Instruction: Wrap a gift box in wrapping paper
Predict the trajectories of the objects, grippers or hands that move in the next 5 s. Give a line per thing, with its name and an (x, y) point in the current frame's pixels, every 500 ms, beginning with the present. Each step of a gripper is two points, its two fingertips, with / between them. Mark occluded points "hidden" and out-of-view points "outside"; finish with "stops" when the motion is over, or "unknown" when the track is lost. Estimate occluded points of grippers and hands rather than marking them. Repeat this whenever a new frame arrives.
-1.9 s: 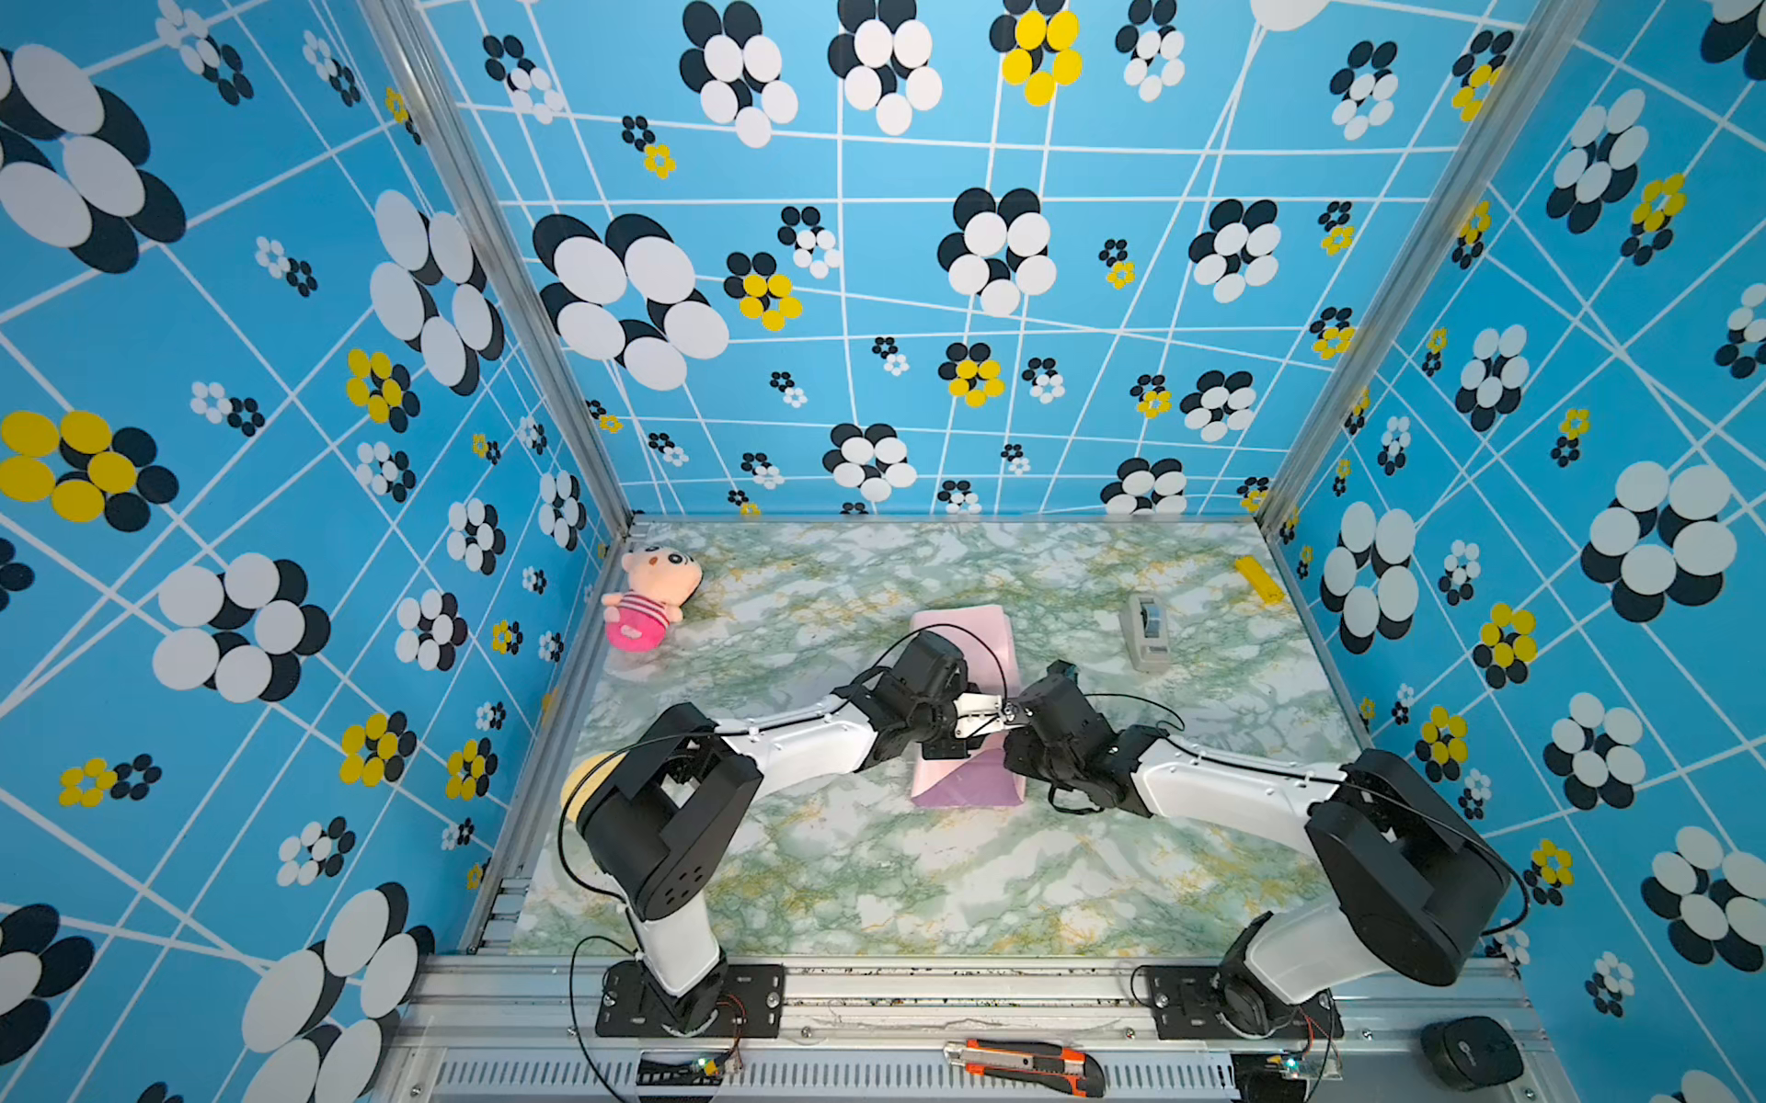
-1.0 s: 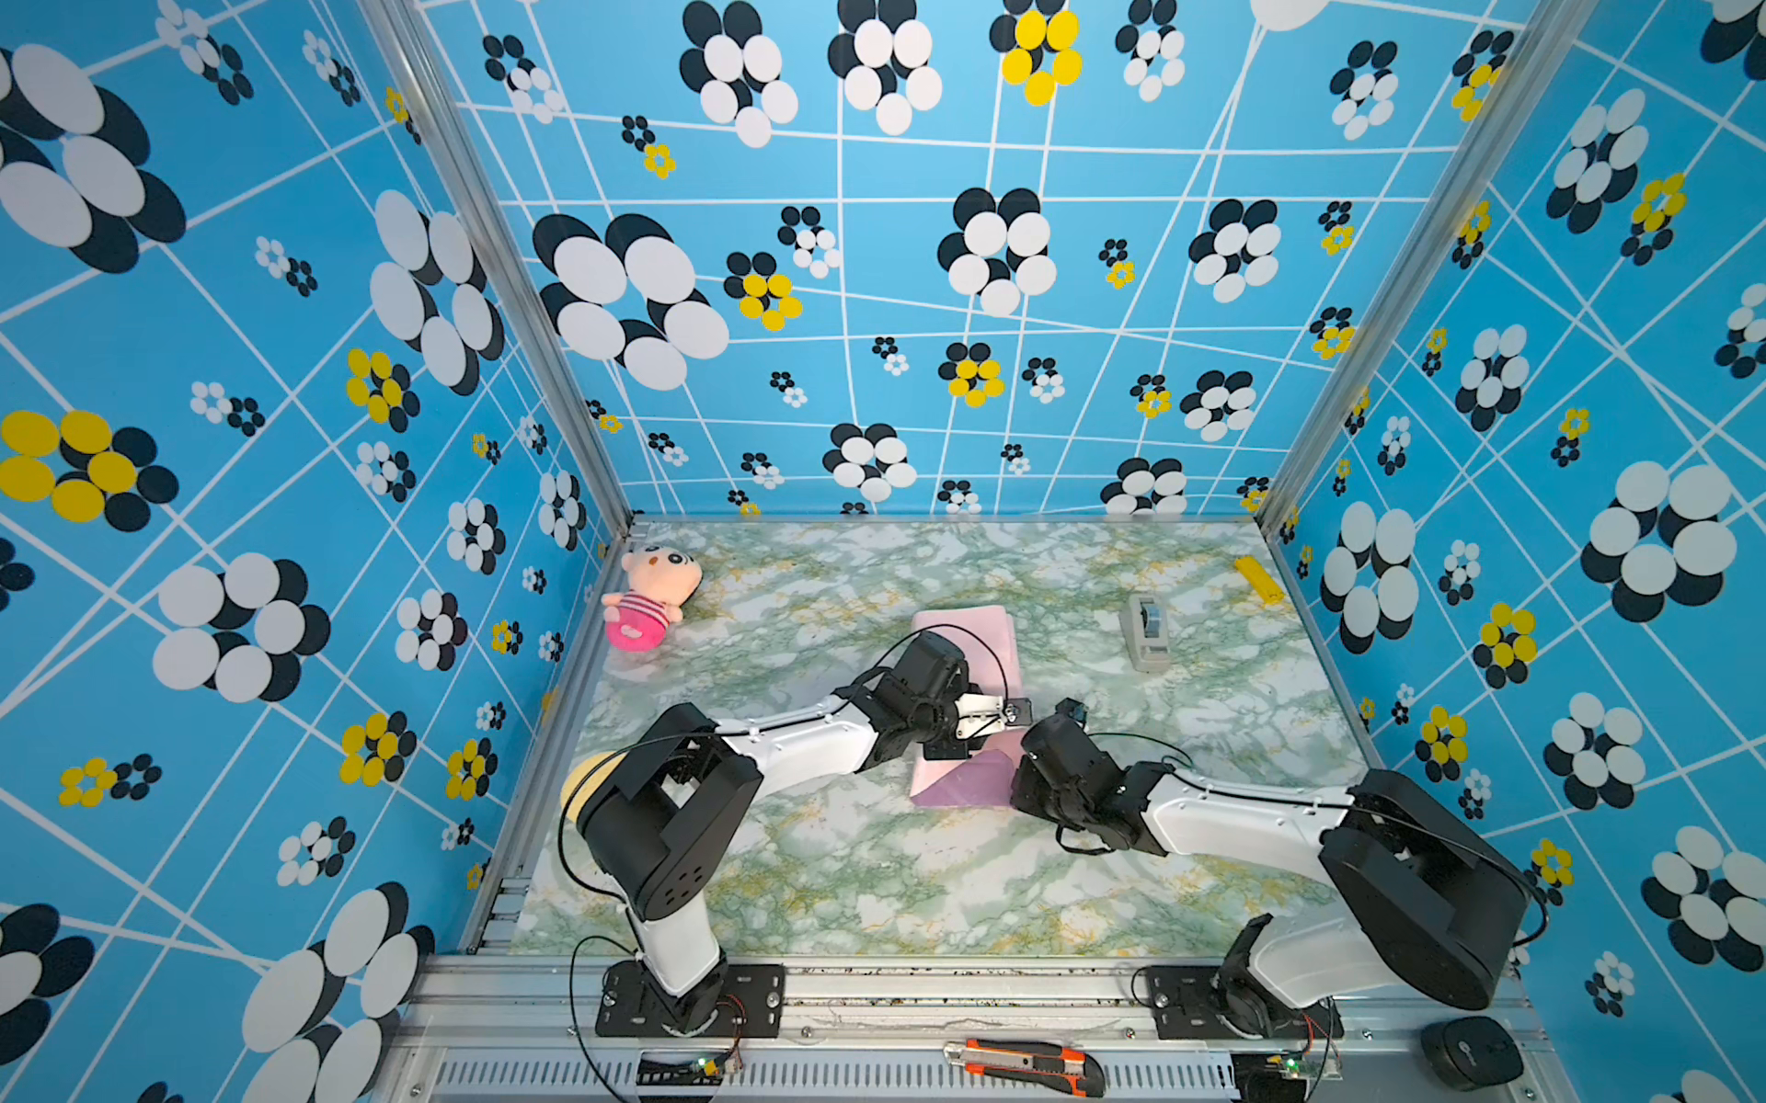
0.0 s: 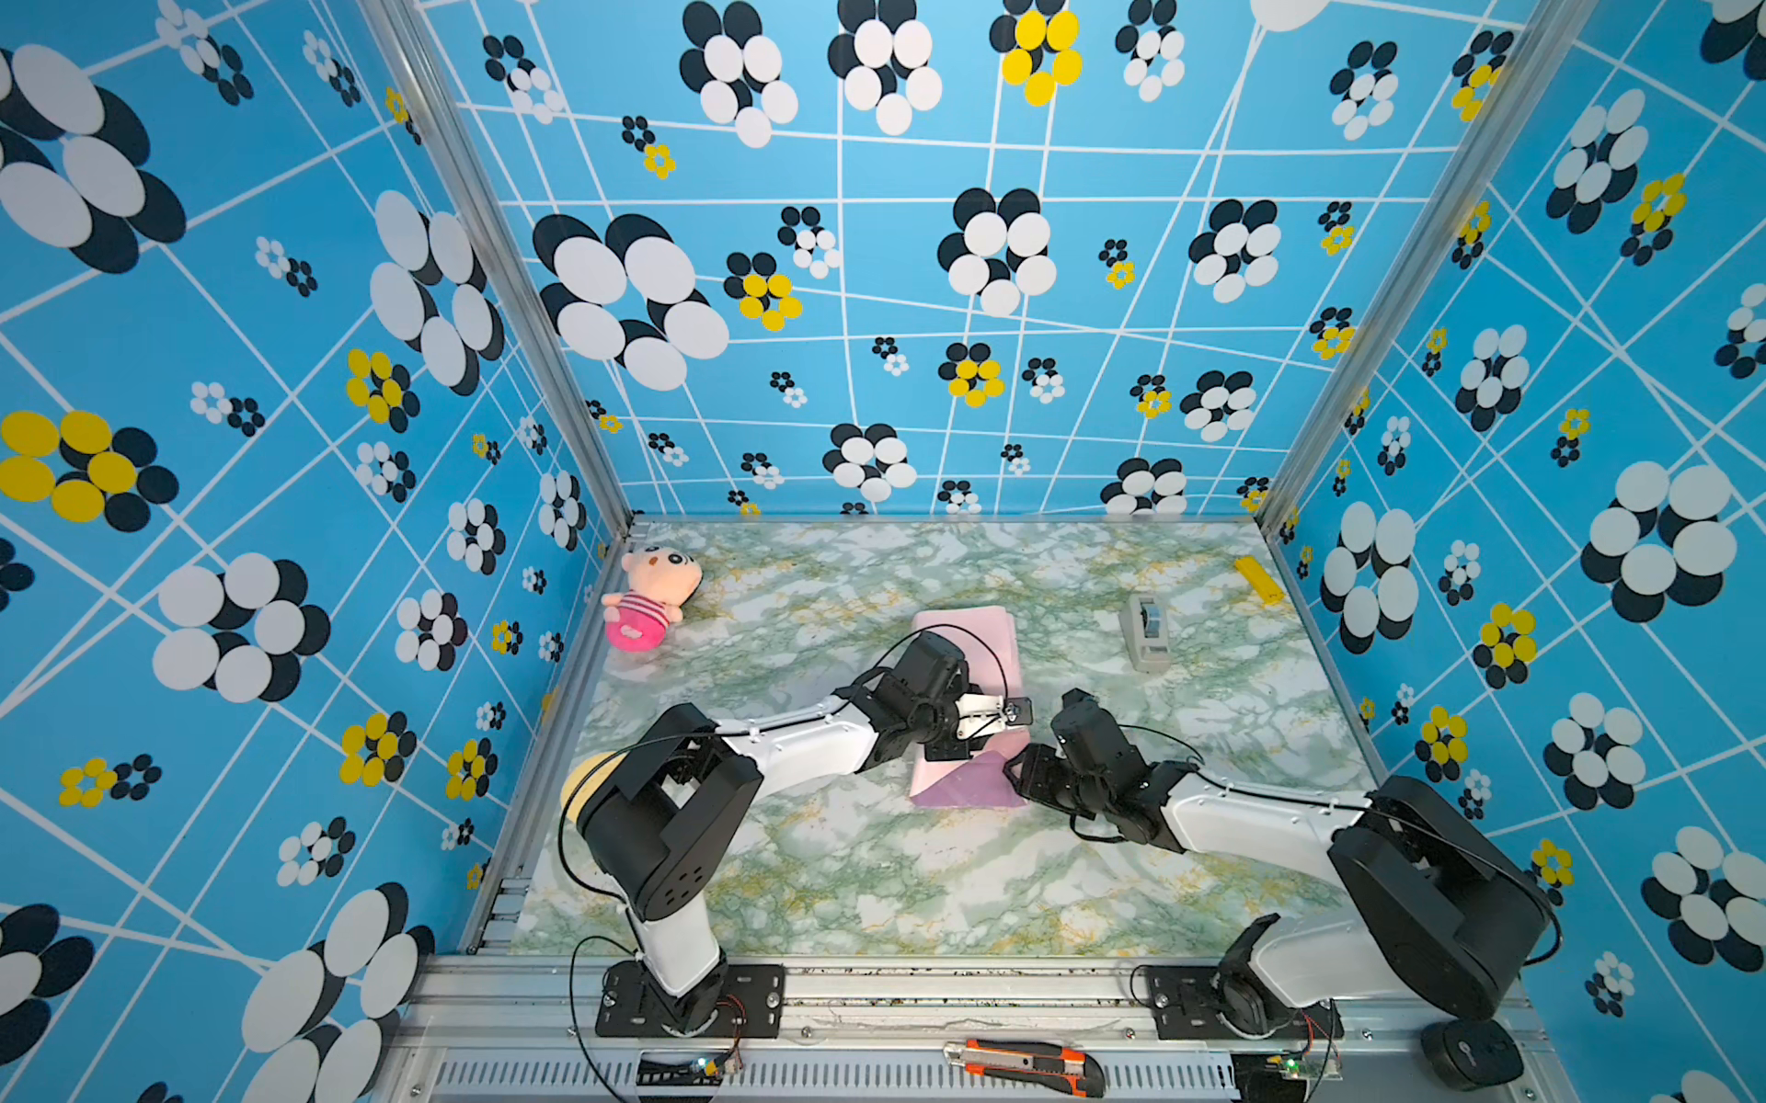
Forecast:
robot's right gripper: (1006, 768)/(1030, 778) (988, 761)/(1008, 767) (977, 757)/(1000, 763) (962, 746)/(981, 751) (974, 773)/(989, 776) (1020, 756)/(1029, 760) (1003, 741)/(1011, 746) (1027, 706)/(1047, 723) (1008, 718)/(1022, 732) stops

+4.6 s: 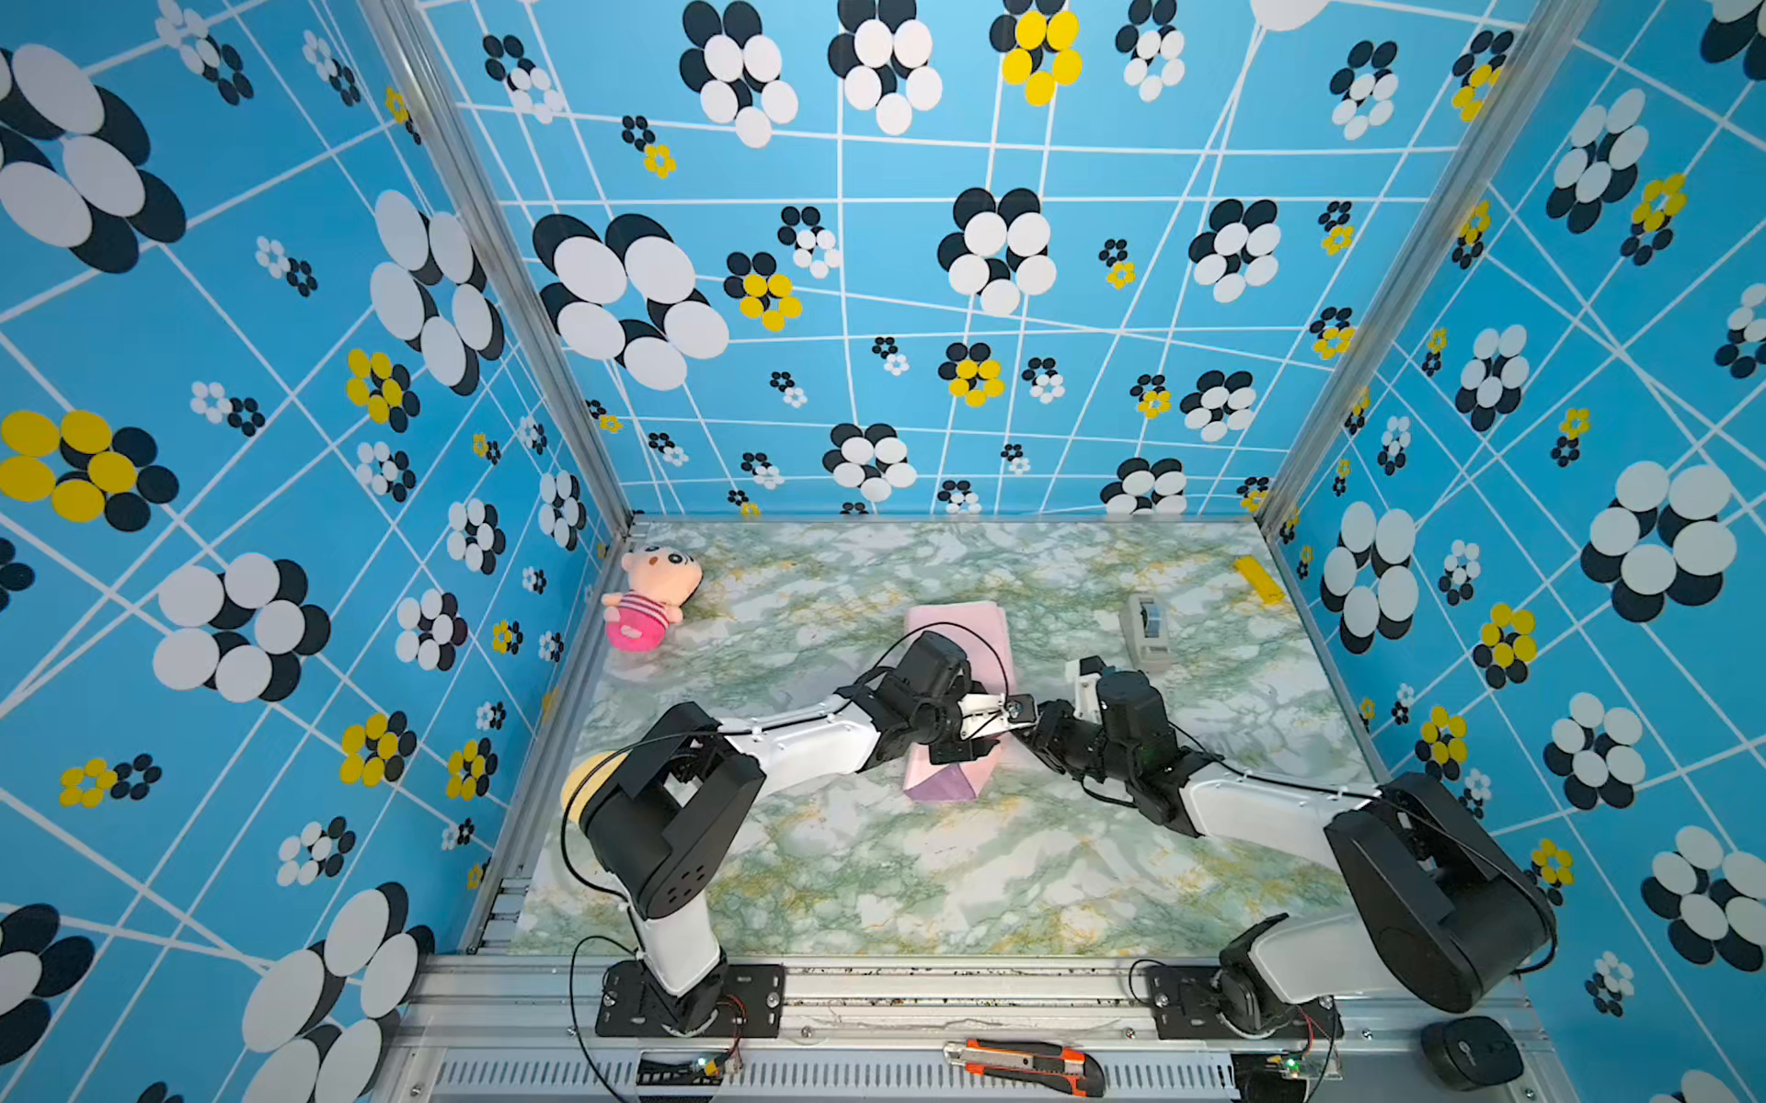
robot's left gripper: (992, 707)/(996, 741) (999, 706)/(1003, 739) (999, 705)/(1001, 725) (999, 705)/(1002, 724) (999, 704)/(1002, 724) (999, 704)/(1002, 724) (999, 704)/(1002, 724) (999, 704)/(1002, 724) (999, 705)/(1003, 724) (988, 684)/(999, 721) (901, 609)/(934, 630)
robot's right gripper: (1004, 720)/(1014, 730) (1003, 718)/(1010, 726) (1011, 719)/(1022, 733) (1023, 716)/(1040, 736) (1027, 735)/(1034, 746) (996, 757)/(998, 761) (992, 747)/(993, 749) (991, 741)/(992, 743) (1020, 729)/(1036, 752) (1014, 683)/(1044, 702) (994, 681)/(1030, 691)

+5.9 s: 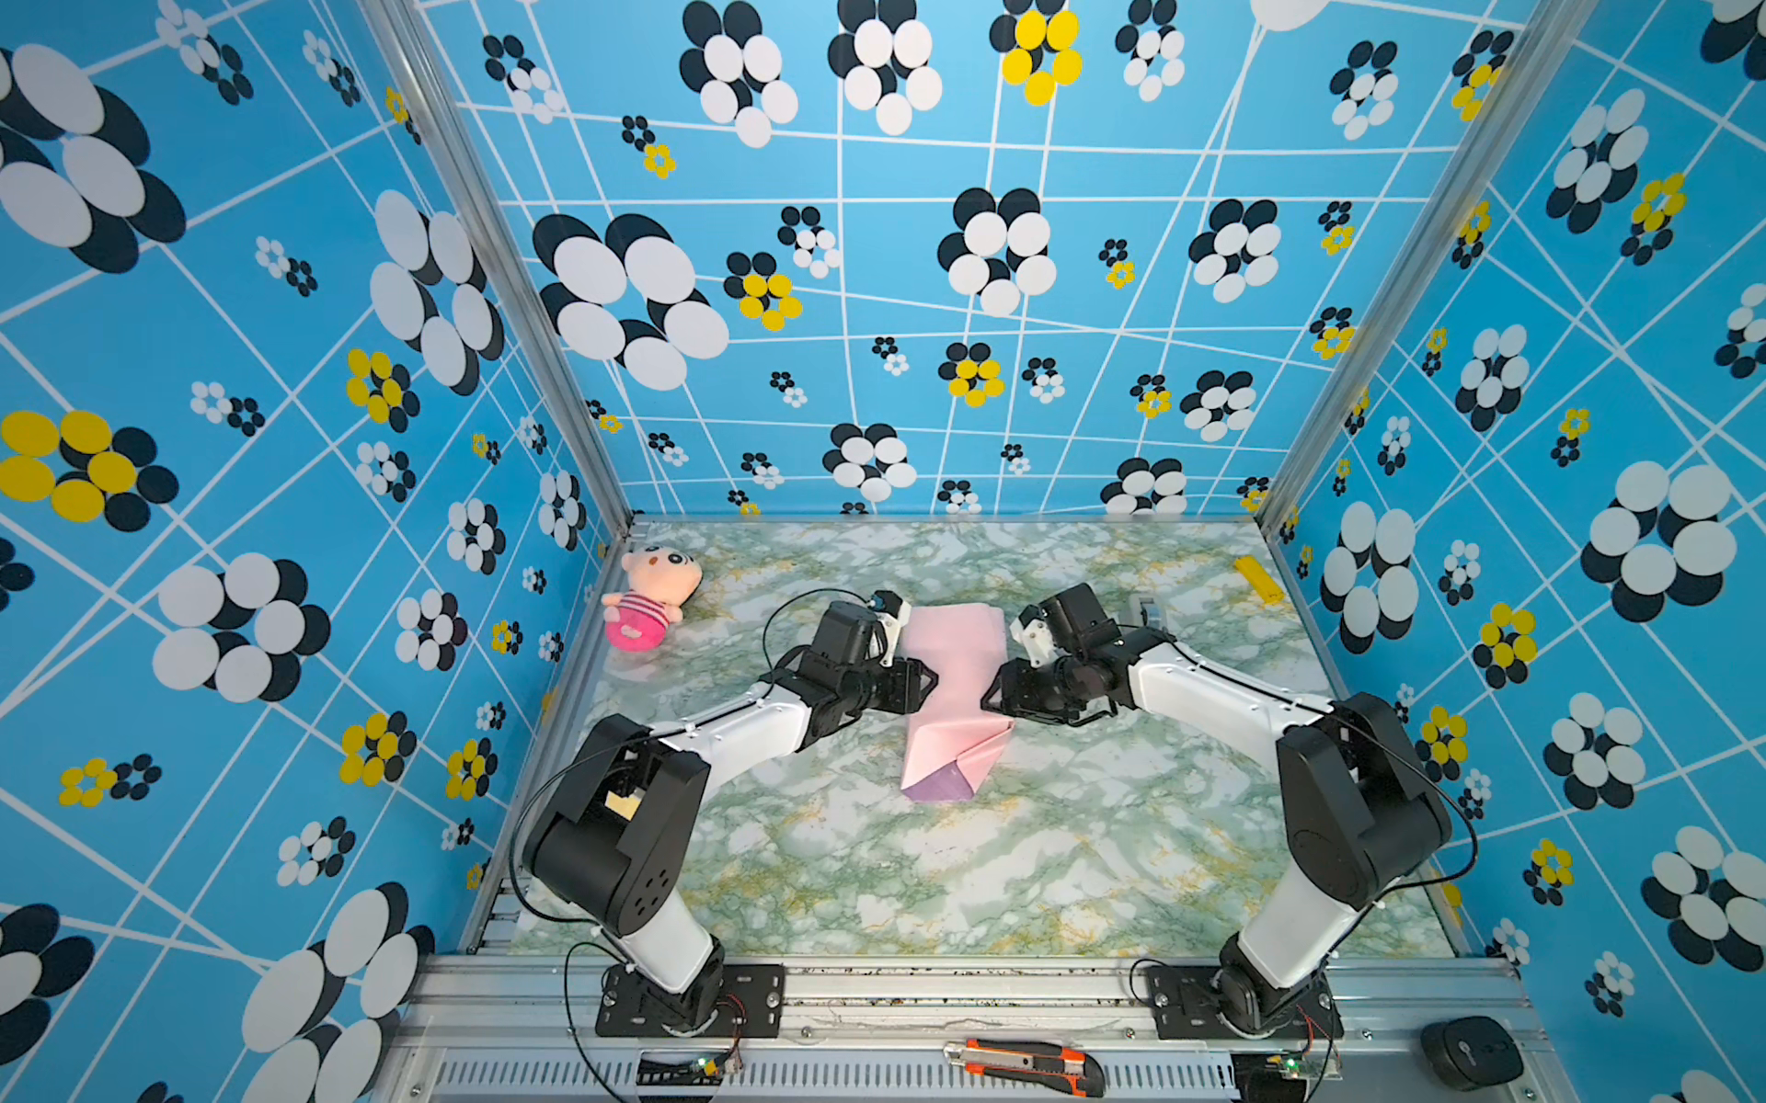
robot's left gripper: (909, 675)/(936, 679) (921, 688)/(947, 692) (925, 651)/(956, 680) (974, 693)/(982, 740) (972, 700)/(976, 732) (975, 700)/(978, 731) (978, 700)/(981, 731) (979, 699)/(983, 729) (980, 698)/(984, 728) (980, 697)/(985, 729) (1007, 676)/(1014, 738)
robot's right gripper: (983, 705)/(1010, 710) (986, 709)/(1017, 715) (995, 687)/(1032, 693) (1036, 748)/(1054, 758) (1004, 753)/(1010, 760) (995, 757)/(998, 762) (988, 760)/(989, 762) (982, 775)/(984, 777) (979, 794)/(983, 799) (1032, 711)/(1056, 733) (1076, 696)/(1099, 721)

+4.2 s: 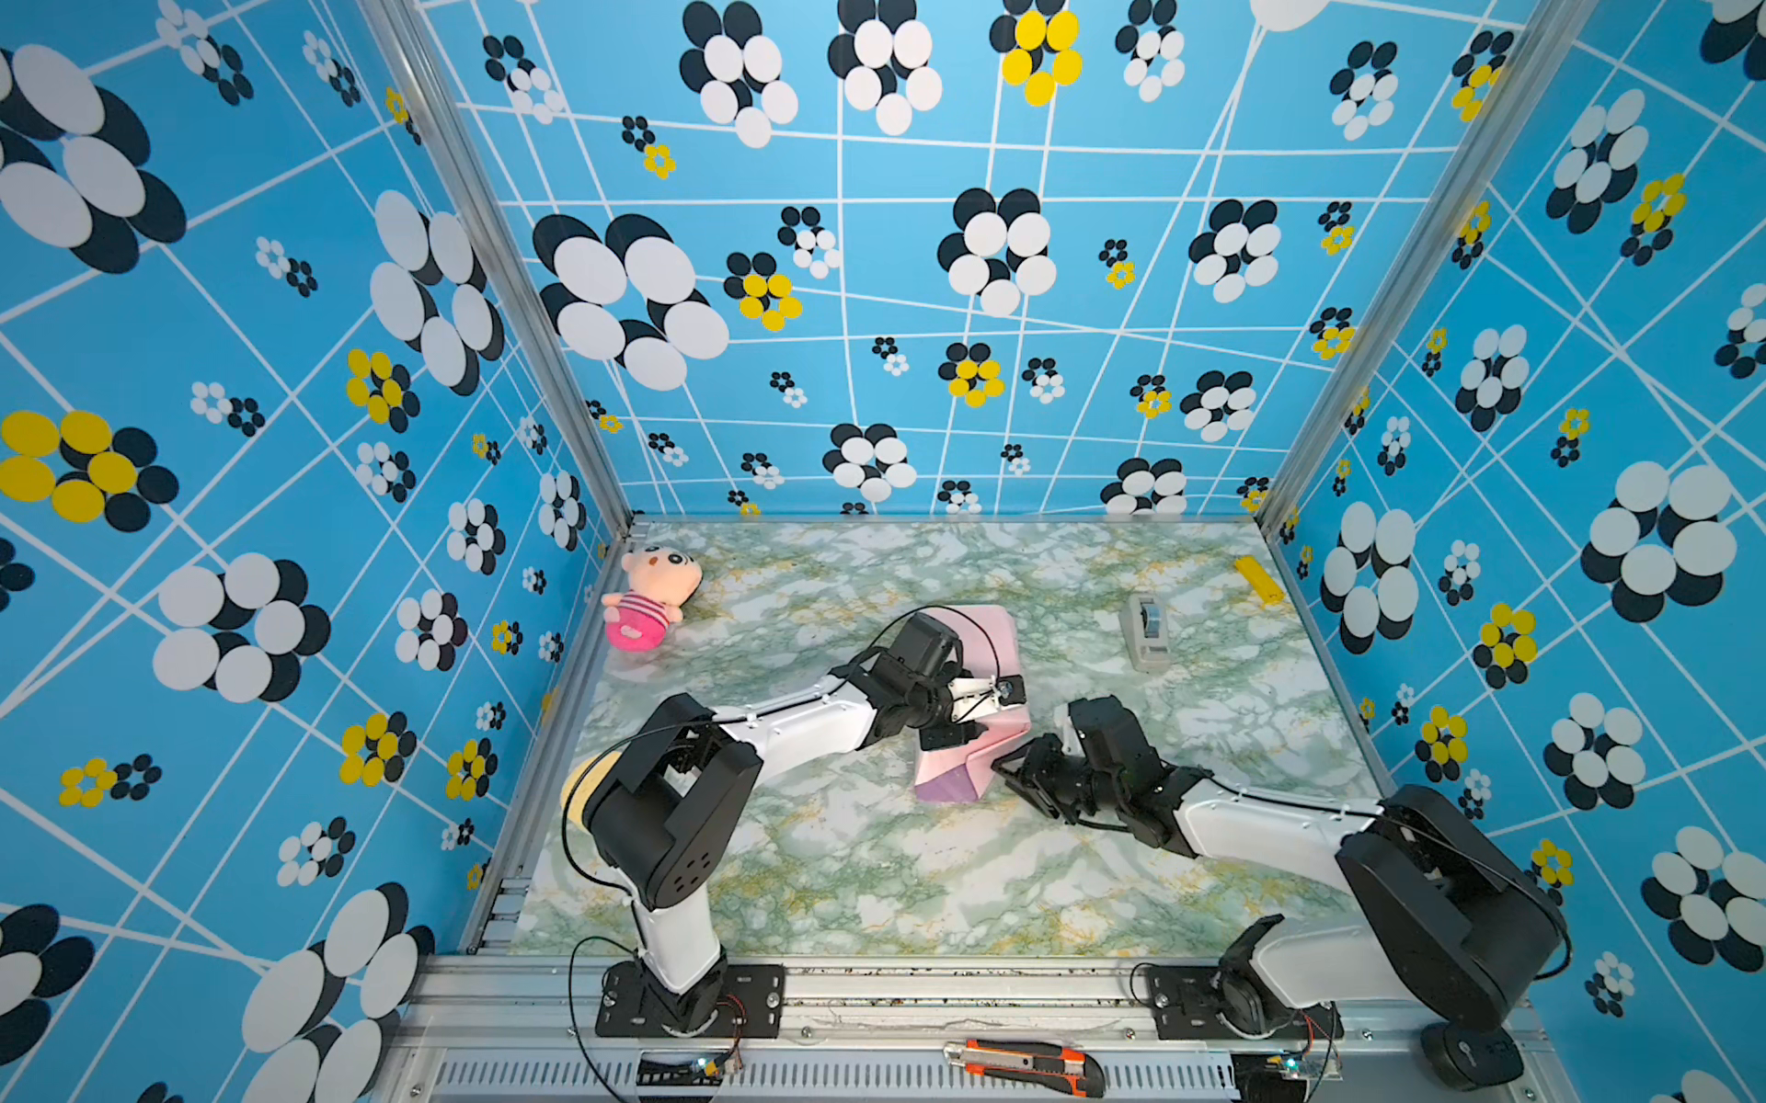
robot's left gripper: (980, 698)/(984, 728) (981, 690)/(988, 736) (1007, 683)/(1014, 746) (1000, 685)/(1006, 731) (1000, 684)/(1007, 729) (926, 632)/(966, 671) (896, 724)/(937, 741) (908, 734)/(941, 747) (908, 744)/(934, 756) (896, 751)/(934, 768) (877, 743)/(908, 751)
robot's right gripper: (993, 766)/(1005, 781) (1062, 703)/(1086, 726) (1067, 700)/(1089, 725) (1054, 697)/(1076, 724) (1050, 697)/(1072, 724) (1026, 668)/(1065, 655) (1017, 714)/(1038, 660) (1018, 734)/(1016, 676) (1015, 741)/(1004, 687) stops

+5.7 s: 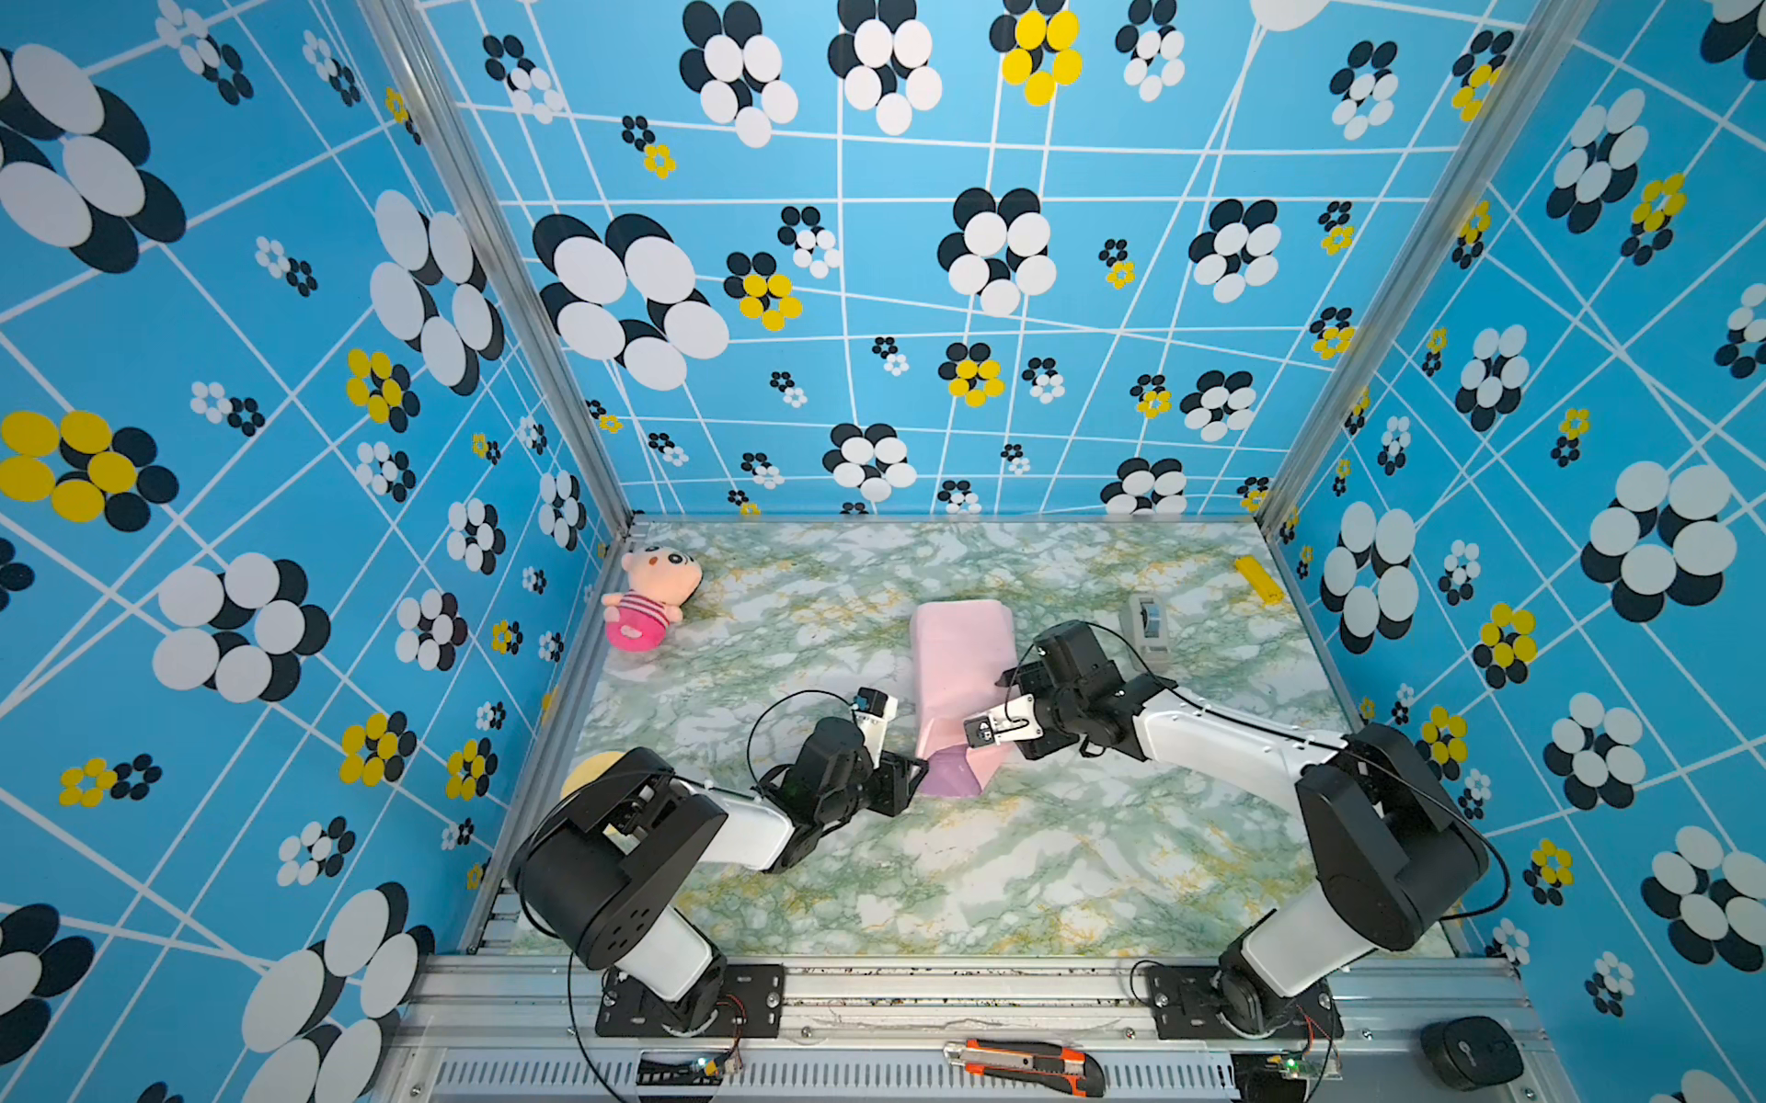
robot's left gripper: (903, 760)/(926, 766) (891, 729)/(921, 736) (873, 754)/(904, 760) (890, 749)/(919, 757) (901, 750)/(929, 759) (920, 751)/(932, 756) (925, 757)/(929, 758) (883, 739)/(896, 741) (906, 765)/(912, 767) (938, 754)/(944, 756) (950, 752)/(963, 756)

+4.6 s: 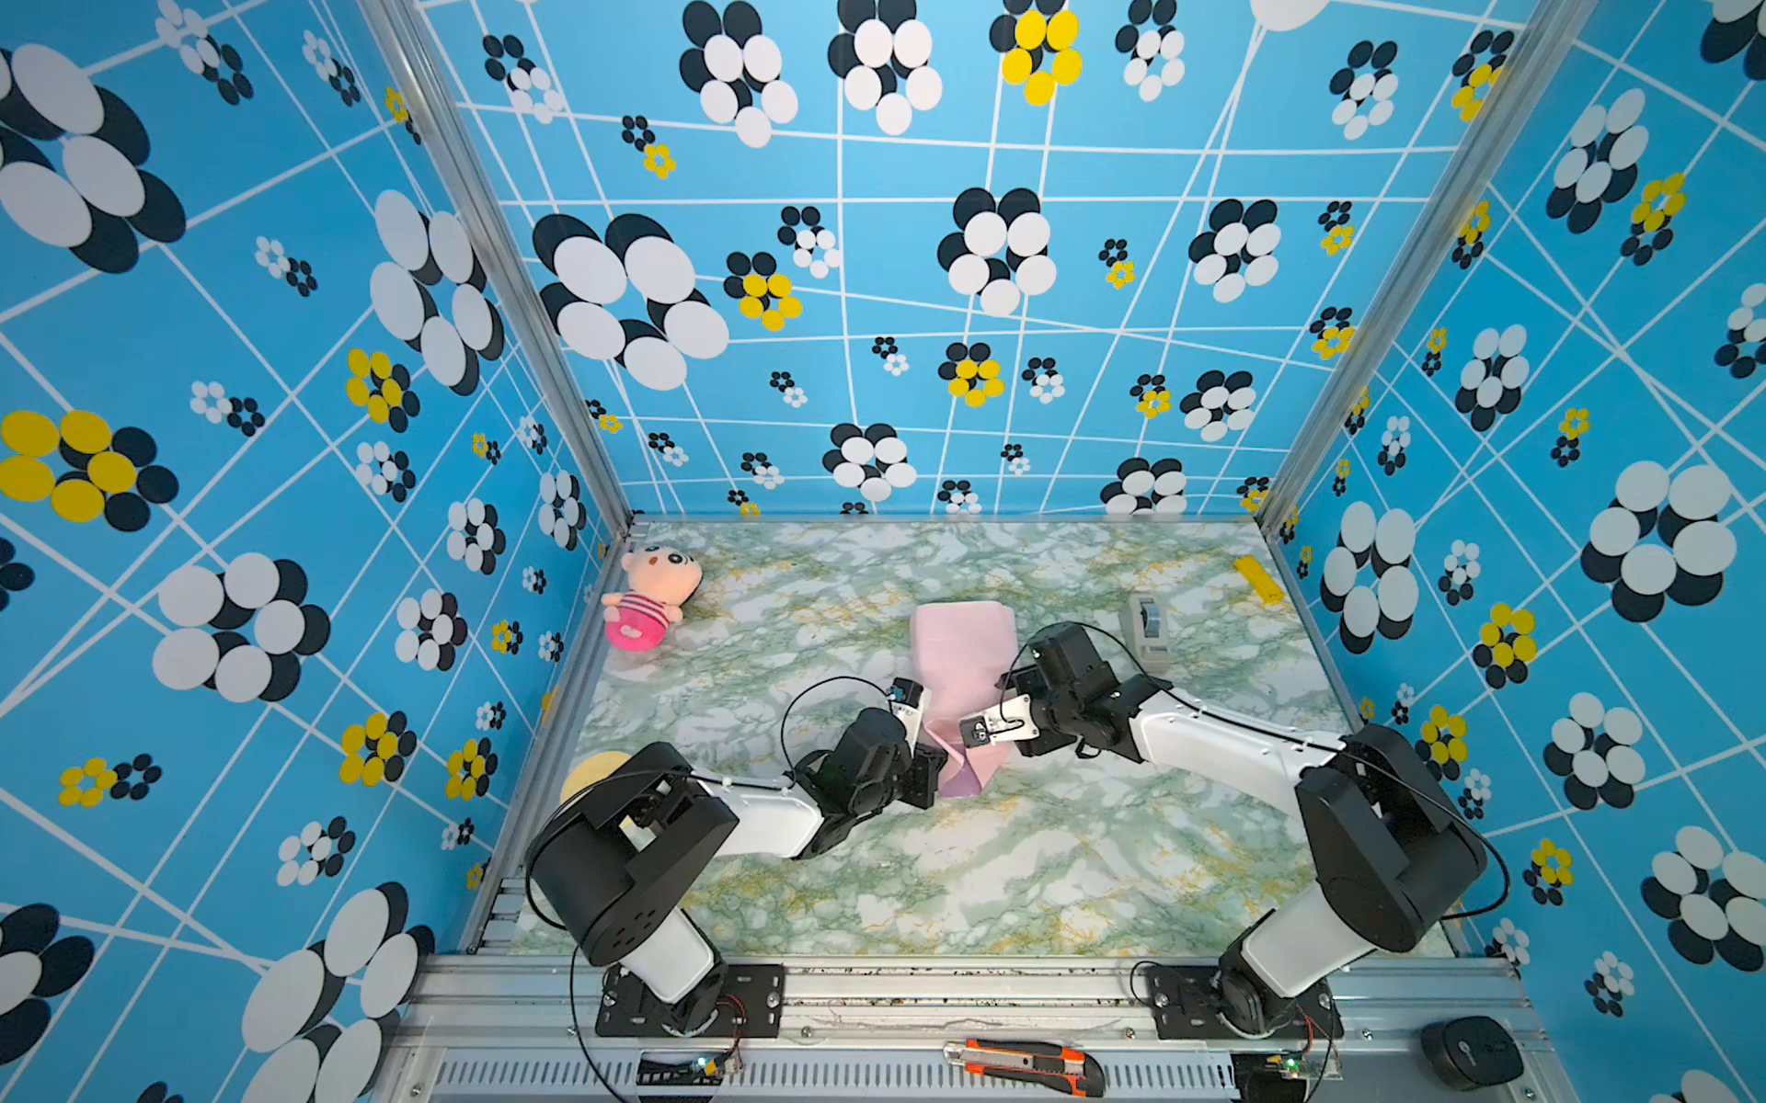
robot's left gripper: (940, 754)/(946, 756) (949, 752)/(963, 757) (909, 719)/(945, 737) (899, 679)/(905, 740) (932, 698)/(902, 761) (955, 692)/(925, 750) (957, 690)/(941, 738) (955, 683)/(950, 720) (954, 683)/(957, 713) stops
robot's right gripper: (1011, 730)/(1000, 687) (1010, 730)/(1000, 688) (1014, 736)/(1005, 692) (1002, 715)/(1021, 662) (1015, 679)/(1059, 688) (1000, 689)/(1037, 710) (996, 697)/(1029, 716) (1006, 699)/(1040, 719) (1007, 755)/(1025, 769) (982, 743)/(997, 756) (965, 738)/(970, 744)

